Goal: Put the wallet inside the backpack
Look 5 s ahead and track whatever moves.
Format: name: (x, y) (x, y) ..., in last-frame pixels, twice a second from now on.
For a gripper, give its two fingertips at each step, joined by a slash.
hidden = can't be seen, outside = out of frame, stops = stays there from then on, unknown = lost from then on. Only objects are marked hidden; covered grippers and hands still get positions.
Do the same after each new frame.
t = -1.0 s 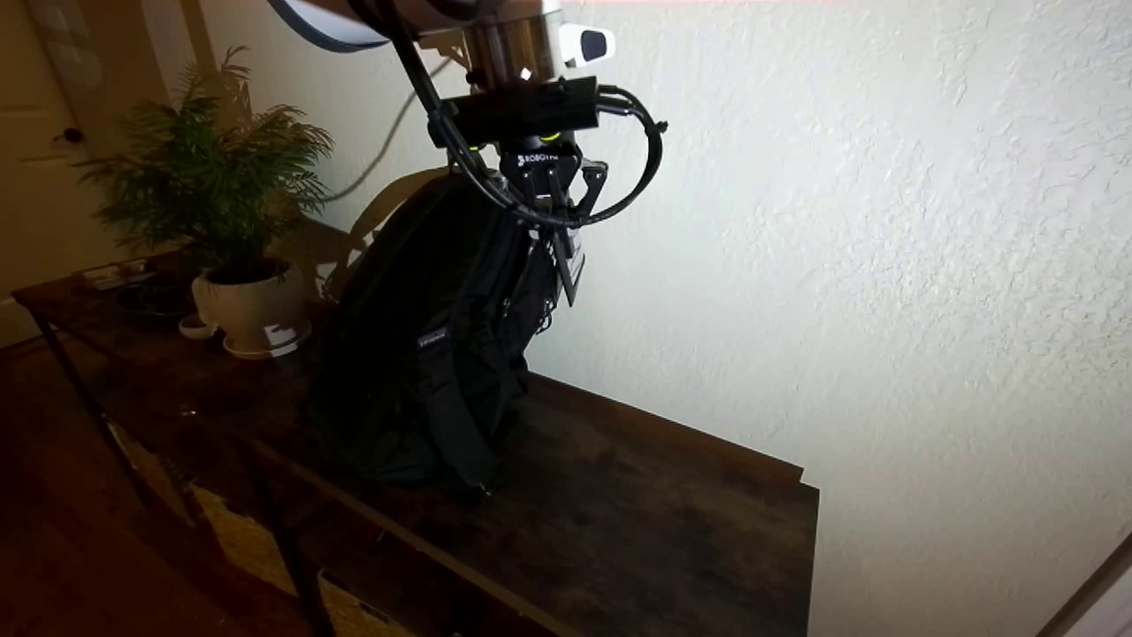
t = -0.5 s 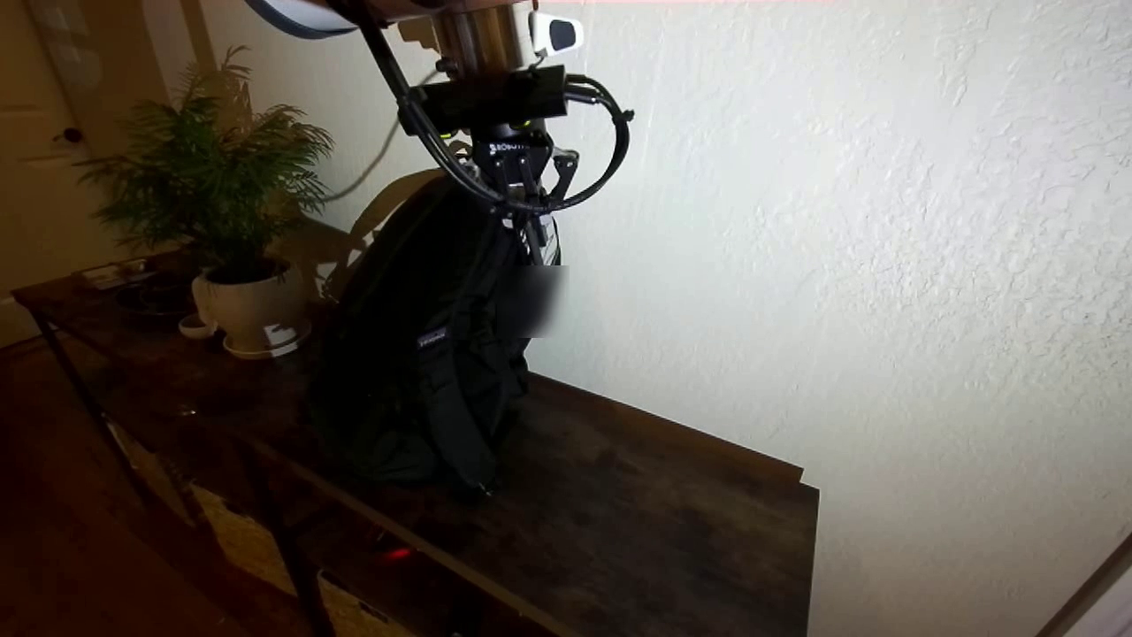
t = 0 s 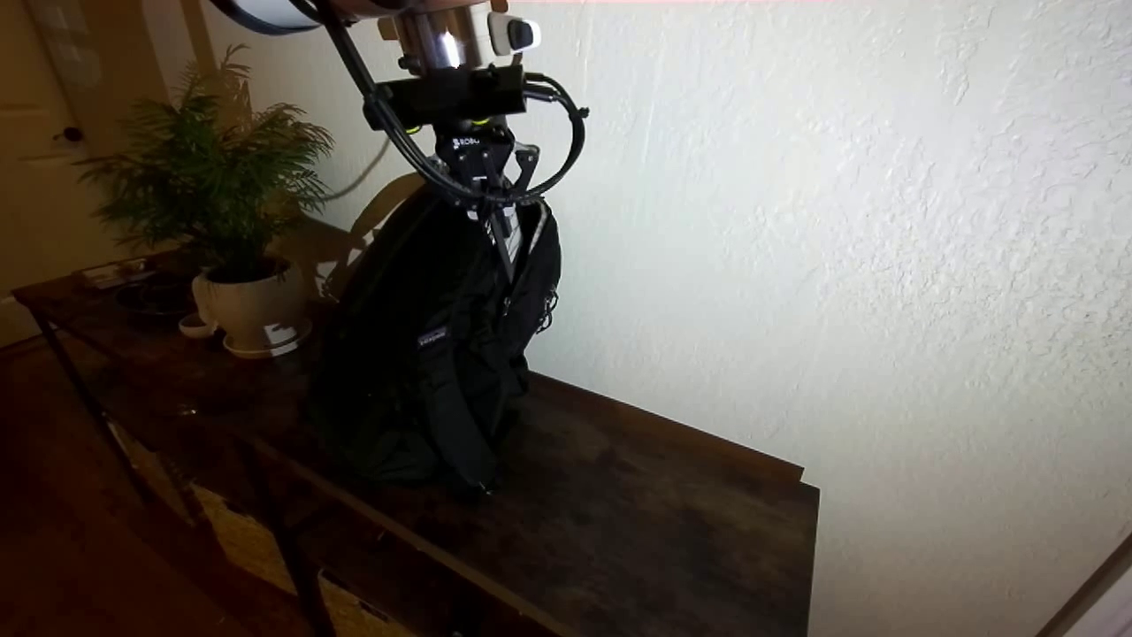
thin dark wallet: (506, 246) (495, 241) (513, 251) (522, 253) (530, 254) (533, 256) (522, 258) (513, 273) (513, 284) (497, 286) (478, 287)
black backpack: (433, 334) (433, 334) (433, 334) (434, 334) (435, 334) (432, 333) (419, 333) (416, 334) (416, 336) (402, 336) (386, 336)
gripper: (508, 233)/(493, 235) (498, 230)/(483, 232) (513, 237)/(499, 239) (532, 226)/(518, 228) (541, 230)/(529, 232) (531, 240)/(519, 242) (518, 241)/(506, 242) (527, 262)/(498, 263) (537, 265)/(486, 264) (505, 273)/(482, 271) (483, 266)/(474, 265)

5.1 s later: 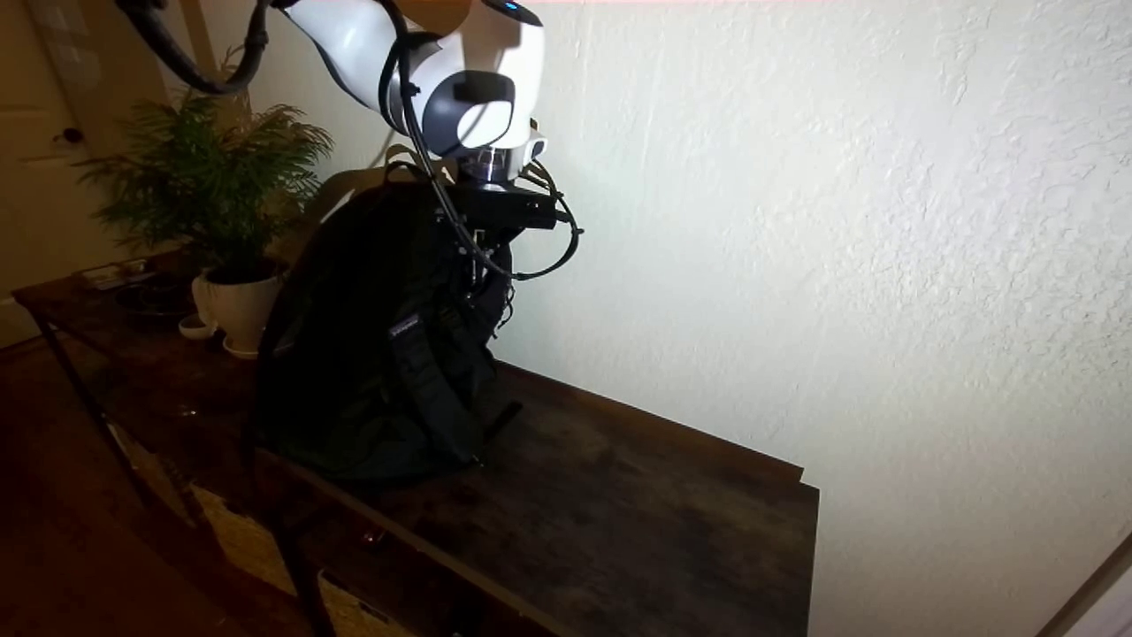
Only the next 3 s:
thin dark wallet: (476, 287) (459, 286) (449, 285) hidden hidden hidden hidden
black backpack: (384, 336) (367, 335) (356, 336) stops
gripper: (481, 264)/(471, 264) (464, 253)/(455, 254) (441, 263)/(432, 265) (460, 262)/(428, 269) (514, 233)/(460, 235) (560, 226)/(501, 218) (593, 289)/(532, 279)

